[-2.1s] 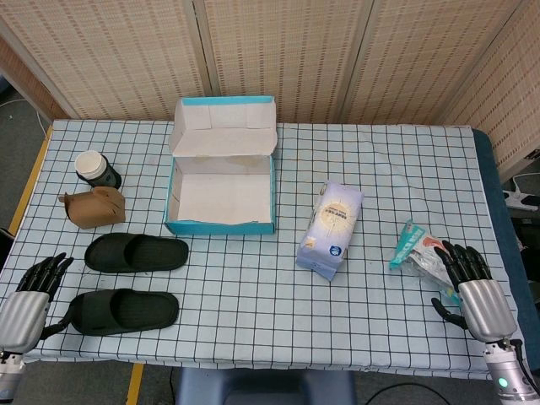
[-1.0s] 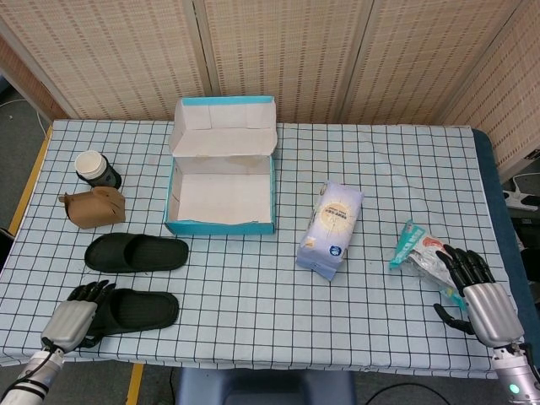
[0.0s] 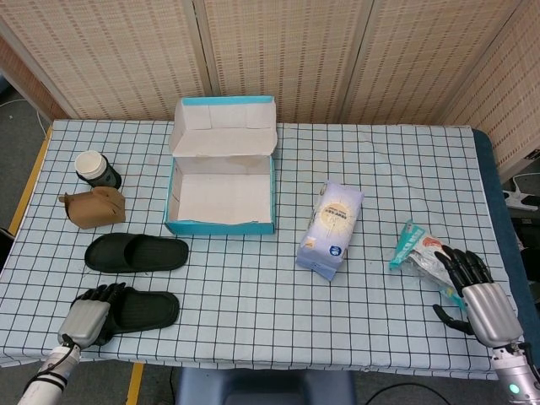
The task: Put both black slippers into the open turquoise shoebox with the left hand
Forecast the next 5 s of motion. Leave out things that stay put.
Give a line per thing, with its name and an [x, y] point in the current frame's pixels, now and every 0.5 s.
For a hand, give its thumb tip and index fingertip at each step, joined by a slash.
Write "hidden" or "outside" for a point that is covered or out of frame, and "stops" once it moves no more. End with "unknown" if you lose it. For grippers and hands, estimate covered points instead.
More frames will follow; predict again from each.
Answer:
black slipper: [124, 311] [124, 307] [131, 272] [181, 211] [218, 178] [227, 178] [222, 187] [218, 199] [228, 205] stops
open turquoise shoebox: [222, 169] [222, 169] [222, 169] [222, 169] [222, 169] [221, 169] [220, 170] [217, 172] [227, 178] stops
left robot hand: [113, 332]/[126, 283] [111, 329]/[124, 284] [120, 294]/[132, 247] [167, 233]/[179, 185] [203, 199]/[213, 154] [213, 198]/[223, 156] [211, 204]/[221, 167] [208, 216]/[221, 178] [213, 221]/[232, 177] [205, 213]/[228, 161] [162, 249]/[180, 201]
right robot hand: [435, 305]/[435, 252] [432, 307]/[432, 254] [430, 307]/[429, 254] [431, 304]/[430, 251] [432, 302]/[431, 250] [430, 304]/[428, 252] [427, 308]/[424, 256] [426, 309]/[422, 257] [424, 311]/[420, 259] [423, 312]/[417, 260] [419, 316]/[413, 263]

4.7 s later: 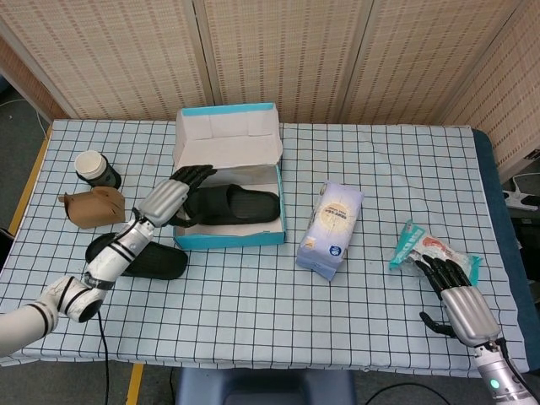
black slipper: [136, 256] [136, 256] [134, 255] [130, 261] [120, 282] [116, 271] [146, 244] [197, 218] [230, 216] [235, 221] [229, 222]
left robot hand: [197, 221]/[217, 170] [139, 268]/[156, 221] [135, 270]/[151, 227] [130, 272]/[143, 238] [119, 273]/[127, 254] [112, 262]/[118, 243] [143, 235]/[149, 215] [195, 208]/[203, 187] [229, 208]/[240, 186] [235, 215]/[246, 193] [233, 213]/[252, 179]

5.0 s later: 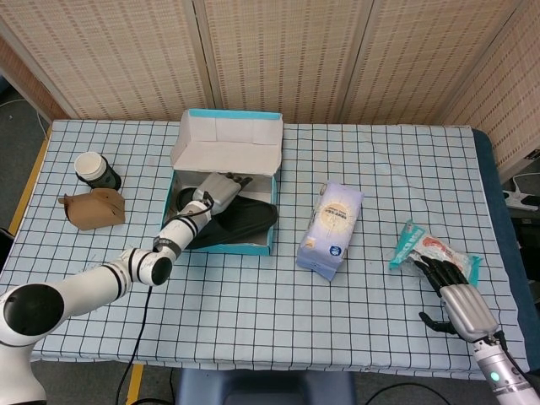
black slipper: [229, 222] [229, 221] [229, 221] [229, 221] [228, 221] [227, 221] [223, 221] [218, 218] [220, 214] [218, 214] [213, 215]
open turquoise shoebox: [224, 183] [224, 183] [224, 183] [224, 183] [224, 183] [224, 183] [221, 184] [215, 185] stops
left robot hand: [233, 213]/[252, 179] [231, 213]/[257, 172] [225, 233]/[254, 188] [217, 246]/[244, 200] [210, 249]/[229, 205] [209, 249]/[227, 208] [206, 244]/[226, 209] [205, 238]/[221, 208] [208, 232]/[225, 202] [205, 230]/[224, 201] [197, 232]/[217, 202]
right robot hand: [420, 314]/[414, 262] [420, 314]/[414, 262] [416, 318]/[408, 266] [413, 320]/[404, 269] [414, 321]/[405, 269] [415, 321]/[406, 269] [415, 321]/[407, 269] [415, 321]/[407, 269] [414, 322]/[405, 270] [413, 323]/[402, 272] [412, 324]/[401, 273]

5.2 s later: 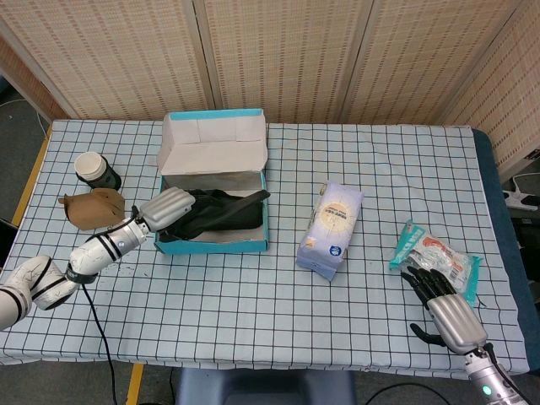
black slipper: [215, 211] [214, 212] [213, 213] [208, 211] [197, 208] [188, 205] [193, 206] [197, 208] stops
black slipper: [213, 216] [212, 224] [210, 227] [209, 228] [202, 230] [198, 227] [203, 219] stops
open turquoise shoebox: [213, 183] [212, 184] [210, 186] [204, 185] [190, 184] [180, 183] [184, 185] stops
left robot hand: [195, 233]/[216, 202] [200, 239]/[219, 214] [202, 241]/[220, 220] [200, 243]/[219, 222] [194, 247]/[215, 227] [191, 245]/[211, 224] [185, 237]/[209, 210] [182, 235]/[209, 205] [178, 238]/[212, 199] [185, 235]/[213, 197] [200, 229]/[217, 199]

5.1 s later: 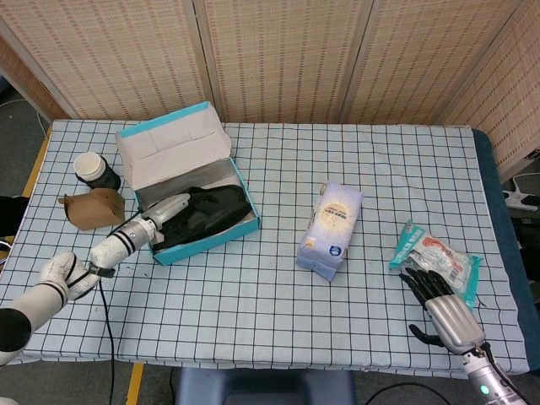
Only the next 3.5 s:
black slipper: [197, 208] [187, 213] [189, 216] [191, 219] [194, 219] stops
black slipper: [202, 222] [197, 229] [199, 233] [200, 237] [203, 237] stops
open turquoise shoebox: [186, 184] [174, 191] [176, 195] [178, 196] [182, 197] stops
left robot hand: [202, 228]/[218, 200] [187, 238]/[205, 209] [192, 242]/[209, 217] [195, 245]/[213, 223] [198, 245]/[220, 221] [194, 245]/[218, 211] [181, 246]/[211, 198] [134, 265]/[150, 218]
right robot hand: [411, 326]/[399, 274] [411, 325]/[400, 273] [412, 324]/[401, 273] [412, 324]/[402, 273] [412, 325]/[402, 273] [412, 325]/[402, 273] [413, 324]/[403, 272] [417, 318]/[410, 267]

